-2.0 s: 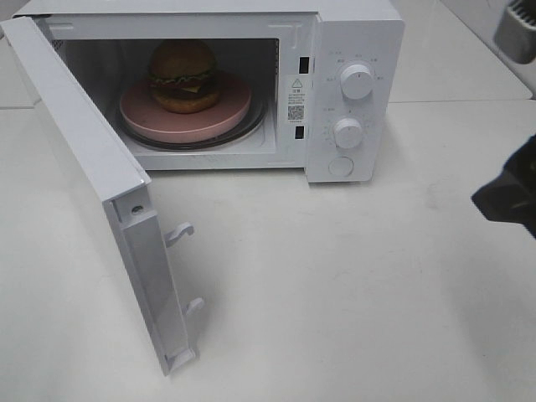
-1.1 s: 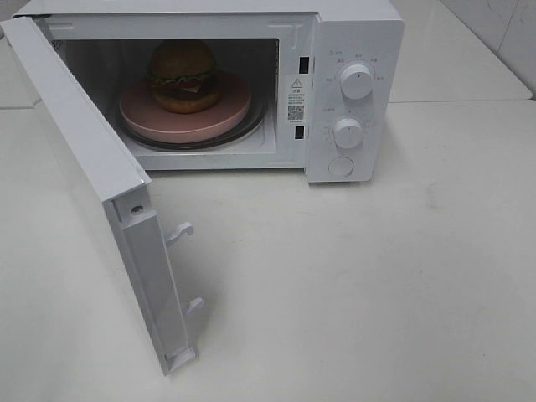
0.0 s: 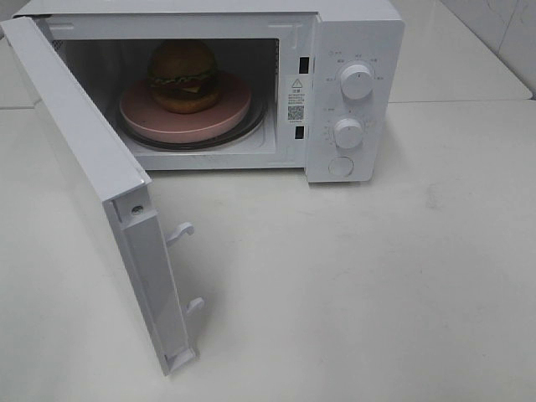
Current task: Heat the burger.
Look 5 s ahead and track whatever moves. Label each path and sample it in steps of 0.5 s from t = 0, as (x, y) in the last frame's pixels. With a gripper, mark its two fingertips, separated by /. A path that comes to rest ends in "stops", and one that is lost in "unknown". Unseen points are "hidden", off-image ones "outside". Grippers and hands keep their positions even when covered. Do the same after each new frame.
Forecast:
white microwave door: (95, 186) (95, 186) (95, 186) (95, 186) (95, 186) (95, 186) (95, 186) (95, 186) (110, 179) (145, 152) (161, 133)
left gripper: outside outside outside outside outside outside outside outside (64, 128)/(67, 137) (122, 123)/(126, 132) (189, 113)/(193, 121)

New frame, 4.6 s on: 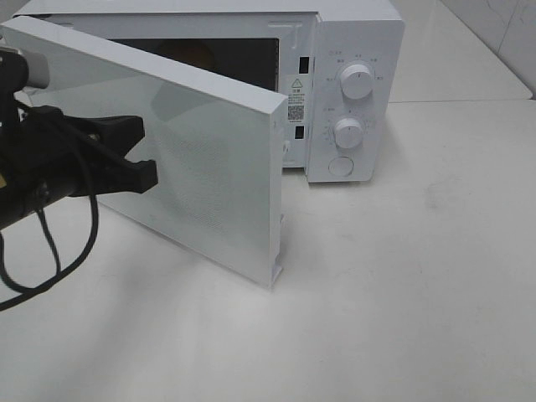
white microwave door: (152, 146) (164, 130) (167, 123) (168, 117) (168, 113) (168, 109) (168, 106) stops
left gripper: (137, 122)/(141, 131) (202, 111)/(206, 119) (239, 106)/(244, 112) (269, 101)/(275, 106) (291, 97)/(298, 101) (303, 91)/(311, 95) (312, 86)/(319, 89) (308, 83)/(316, 87) (299, 83)/(306, 86) (289, 92)/(296, 96) (251, 153)/(258, 157)

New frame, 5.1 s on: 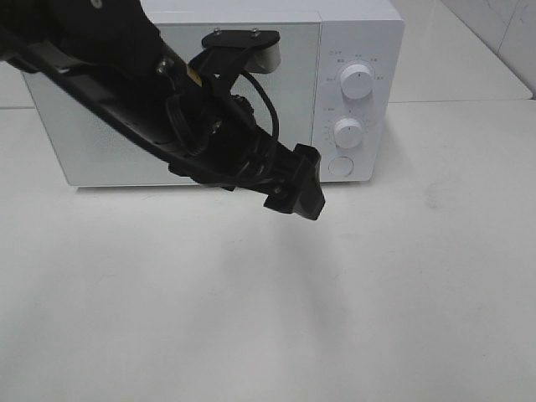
left gripper: (245, 162)/(252, 167) (94, 159)/(102, 163) outside outside outside outside outside outside outside outside outside

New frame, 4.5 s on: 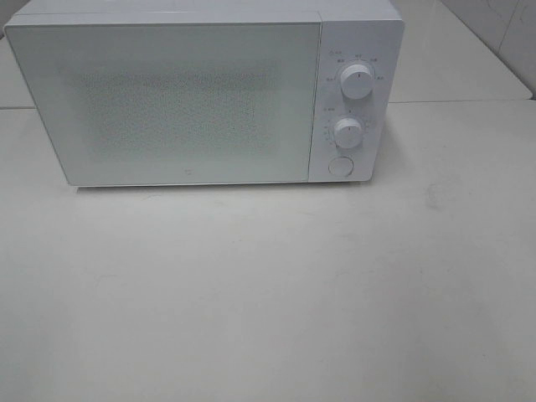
right gripper: outside outside (528, 74)/(534, 67) (478, 81)/(520, 77) (419, 112)/(471, 114) (387, 140)/(442, 142) (362, 141)/(417, 142) (330, 131)/(385, 133) (317, 121)/(371, 122) (321, 129)/(375, 131) (320, 127)/(374, 129)

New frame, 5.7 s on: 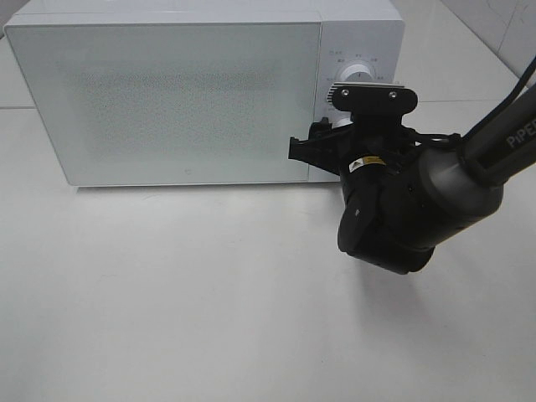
right gripper: (322, 126)/(374, 128) (325, 126)/(371, 129) (330, 128)/(366, 130) (333, 129)/(362, 131) (333, 129)/(362, 131) (334, 127)/(361, 134) (337, 123)/(359, 138) (344, 120)/(354, 143) (349, 119)/(348, 145) (353, 119)/(343, 144) (357, 121)/(339, 144)

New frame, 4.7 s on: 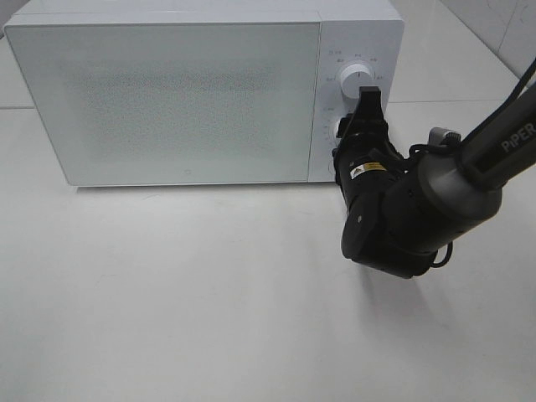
right gripper: (355, 120)/(341, 144) (358, 121)/(338, 143) (364, 120)/(347, 148) (376, 117)/(362, 156) (376, 125)/(377, 169) (369, 141)/(392, 185) (364, 151)/(400, 194) outside outside outside outside

